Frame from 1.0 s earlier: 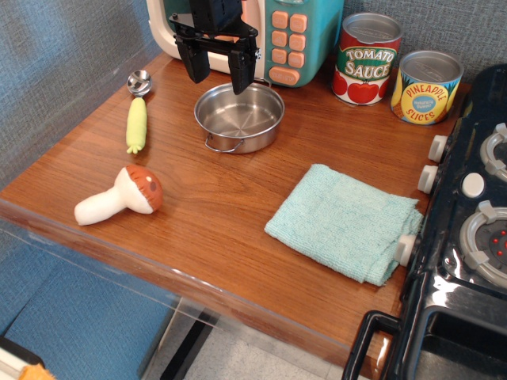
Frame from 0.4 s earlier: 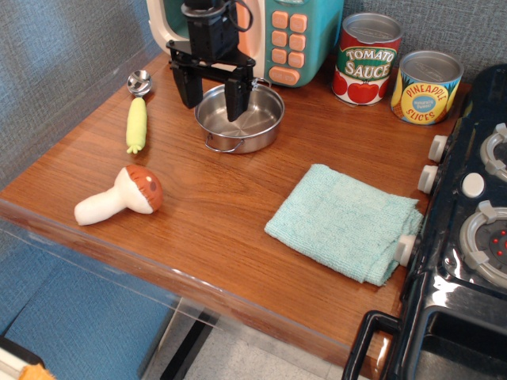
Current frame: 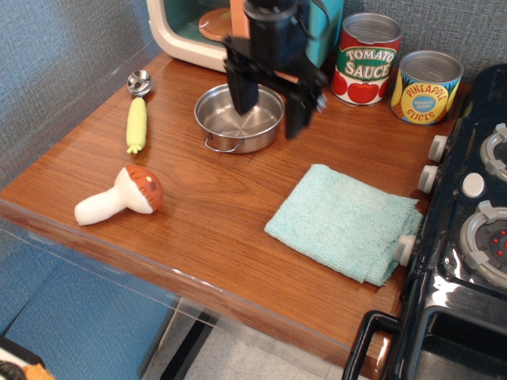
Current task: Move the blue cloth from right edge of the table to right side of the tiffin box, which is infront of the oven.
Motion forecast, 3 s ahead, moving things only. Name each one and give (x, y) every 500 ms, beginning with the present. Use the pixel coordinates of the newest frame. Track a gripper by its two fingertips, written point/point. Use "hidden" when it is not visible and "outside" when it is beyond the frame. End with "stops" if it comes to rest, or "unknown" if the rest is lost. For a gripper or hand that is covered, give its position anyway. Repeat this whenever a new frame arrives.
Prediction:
light blue folded cloth: (345, 222) (345, 222) (345, 221) (353, 191) (355, 155) (358, 149) (357, 150)
black robot gripper: (243, 113)/(292, 138) (294, 183)/(344, 212) (303, 211)/(351, 241) (313, 182)/(364, 203) (314, 150)/(364, 165) (318, 140)/(368, 155) (316, 126)/(368, 139)

